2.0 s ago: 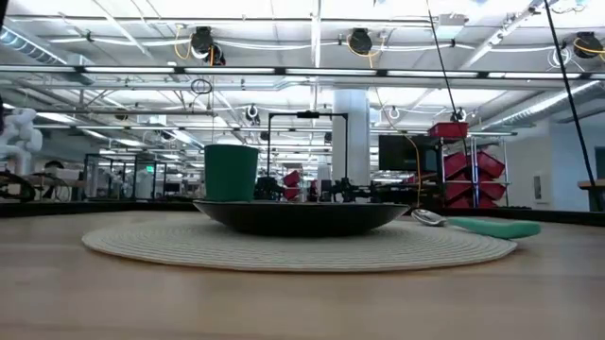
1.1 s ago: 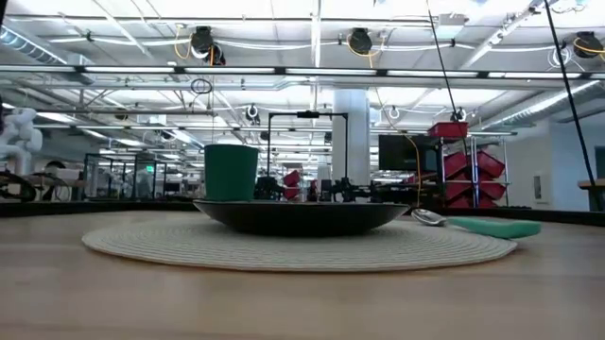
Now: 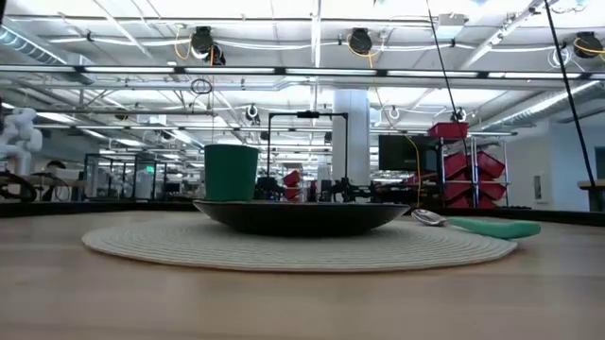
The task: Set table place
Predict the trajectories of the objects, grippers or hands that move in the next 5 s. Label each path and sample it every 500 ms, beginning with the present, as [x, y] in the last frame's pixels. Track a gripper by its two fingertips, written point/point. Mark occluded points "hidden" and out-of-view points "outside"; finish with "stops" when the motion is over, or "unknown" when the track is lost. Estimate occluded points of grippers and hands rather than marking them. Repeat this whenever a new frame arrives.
knife with white handle: hidden hidden hidden hidden hidden hidden hidden hidden [439, 33] [448, 89] [465, 154]
right gripper: outside outside outside outside outside outside outside outside [417, 16]/[423, 25] [415, 81]/[423, 88] [428, 152]/[436, 155]

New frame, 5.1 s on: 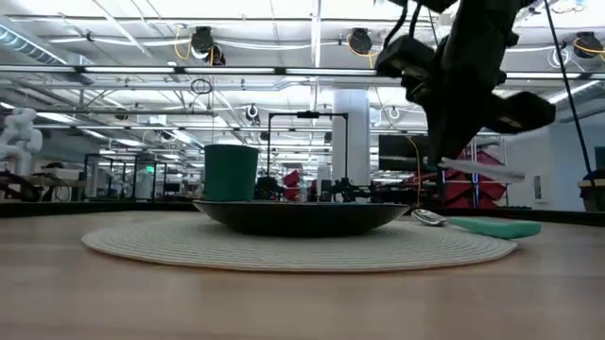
knife with white handle: [469, 167] [469, 201] [458, 222] [456, 228] stops
right gripper: [430, 166]/[439, 168] [433, 195]/[441, 197] [425, 216]/[433, 216] [423, 199]/[434, 200] [422, 173]/[439, 174] outside outside outside outside [526, 154]/[536, 155] [554, 148]/[566, 149]

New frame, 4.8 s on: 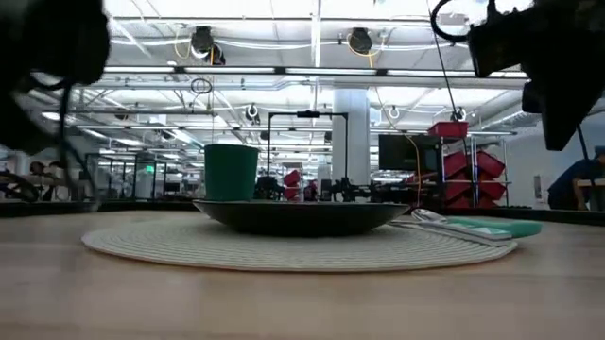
dark green cloth napkin: hidden hidden hidden hidden [21, 117] [59, 165] [98, 213] [106, 225] [101, 230] stops
left gripper: outside outside outside outside [11, 106]/[23, 104] [82, 138]/[91, 136] [153, 169]/[160, 167] [173, 178]/[183, 169] [161, 138]/[168, 134] [99, 157]/[109, 155] [33, 202]/[45, 200]
right gripper: [548, 149]/[560, 150] [563, 147]/[577, 148] [551, 148]/[564, 149] [539, 149]/[551, 149] [527, 149]/[539, 149] [520, 149]/[531, 149] [513, 148]/[523, 149] [511, 148]/[522, 149] [510, 148]/[520, 148] [502, 147]/[512, 148] [496, 146]/[505, 147]

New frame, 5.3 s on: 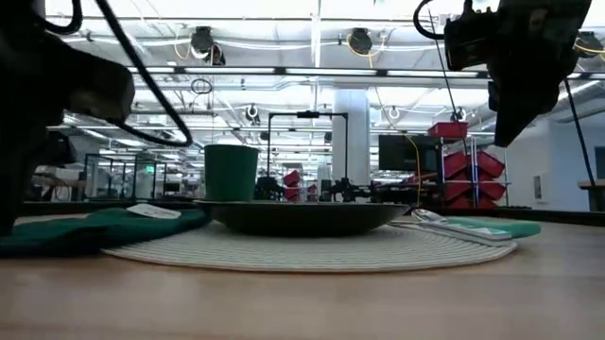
left gripper: [1, 236]/[9, 234] [0, 230]/[4, 227] [45, 210]/[54, 207] outside outside outside [177, 24]/[184, 21] [179, 23]/[187, 20] [185, 24]/[192, 21] [194, 28]/[201, 25] [202, 31]/[209, 29]
right gripper: [495, 146]/[505, 147] [494, 145]/[505, 147] [487, 146]/[496, 148] [536, 151]/[545, 153] [575, 155]/[582, 157] outside outside outside outside outside outside

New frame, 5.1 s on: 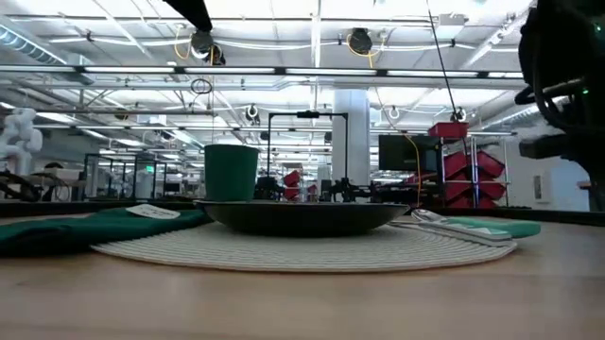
fork with green and white handle: hidden hidden [588, 212] [541, 127] [436, 69] [291, 39] [231, 31] [244, 19] hidden hidden hidden
left gripper: [204, 32]/[211, 29] [201, 32]/[208, 29] [198, 32]/[205, 29] [209, 30]/[216, 26] outside [68, 16]/[78, 13] [132, 10]/[140, 8] outside outside outside outside
right gripper: outside outside [595, 212]/[603, 216] [513, 128]/[521, 132] [391, 77]/[404, 82] [272, 45]/[281, 57] [234, 27]/[240, 39] [246, 10]/[252, 16] outside outside outside

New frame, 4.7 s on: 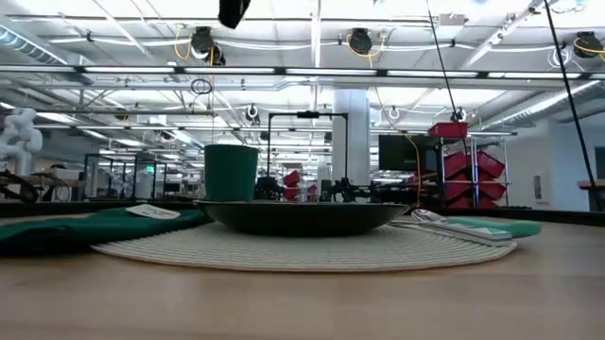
fork with green and white handle: hidden hidden hidden hidden hidden hidden hidden hidden [94, 148] [87, 189] [83, 213]
left gripper: outside outside outside [337, 1]/[334, 0] [340, 2]/[337, 0] outside outside outside [73, 149]/[83, 145] [60, 194]/[72, 190] [53, 221]/[65, 217]

